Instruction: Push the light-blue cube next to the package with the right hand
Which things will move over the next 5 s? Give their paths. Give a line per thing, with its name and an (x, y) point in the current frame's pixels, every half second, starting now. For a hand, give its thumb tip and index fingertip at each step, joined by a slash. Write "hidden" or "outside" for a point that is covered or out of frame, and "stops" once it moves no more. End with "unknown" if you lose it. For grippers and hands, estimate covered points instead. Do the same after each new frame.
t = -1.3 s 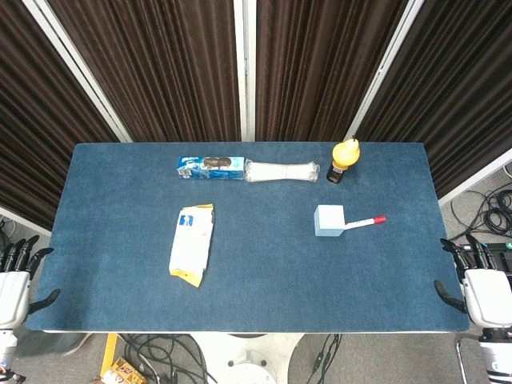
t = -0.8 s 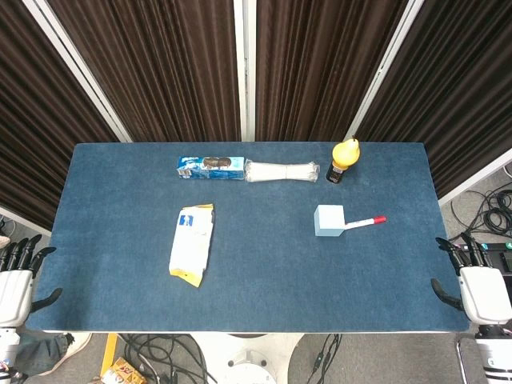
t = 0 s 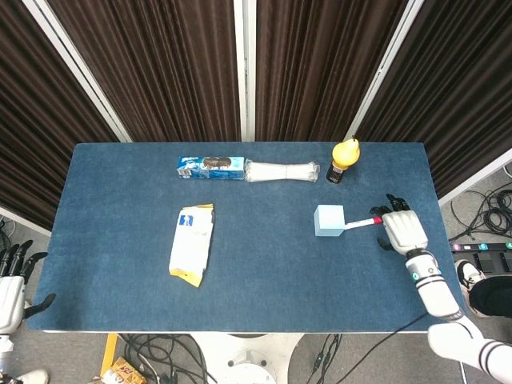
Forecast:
light-blue cube: (330, 220) (330, 220) (330, 220) (330, 220) (330, 220) (288, 226) (264, 231) (253, 233) (238, 236) (224, 238) (224, 238)
white marker with red cap: (364, 223) (364, 223) (363, 224) (366, 224) (368, 220) (323, 223) (305, 224) (294, 226) (278, 229) (283, 229) (345, 226)
right robot hand: (378, 238)/(370, 211) (370, 229)/(365, 215) (364, 227)/(361, 218) (367, 227)/(365, 218) (372, 224)/(370, 215) (327, 226)/(324, 217) (309, 226)/(306, 218) (297, 229)/(295, 220) (282, 232)/(279, 224) (288, 232)/(286, 223) (351, 230)/(349, 218)

